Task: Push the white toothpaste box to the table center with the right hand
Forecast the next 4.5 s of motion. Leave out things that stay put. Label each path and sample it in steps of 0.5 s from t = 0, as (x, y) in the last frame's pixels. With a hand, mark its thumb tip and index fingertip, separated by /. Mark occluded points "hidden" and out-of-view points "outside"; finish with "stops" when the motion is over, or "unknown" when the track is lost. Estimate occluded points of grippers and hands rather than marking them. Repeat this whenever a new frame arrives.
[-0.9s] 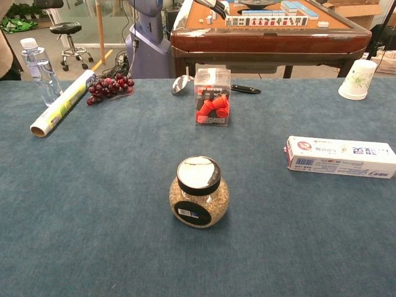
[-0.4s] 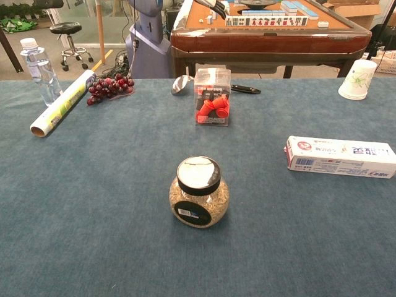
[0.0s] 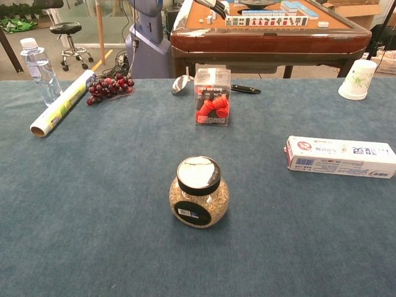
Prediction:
white toothpaste box: (342, 157) (342, 157) (342, 157) (316, 155) (269, 152) (236, 148) (209, 145) stops
right robot hand: outside outside (395, 161)/(379, 104) (369, 161)/(327, 106) (320, 158)/(284, 103) (285, 153)/(253, 100) (257, 151)/(228, 98) outside outside outside

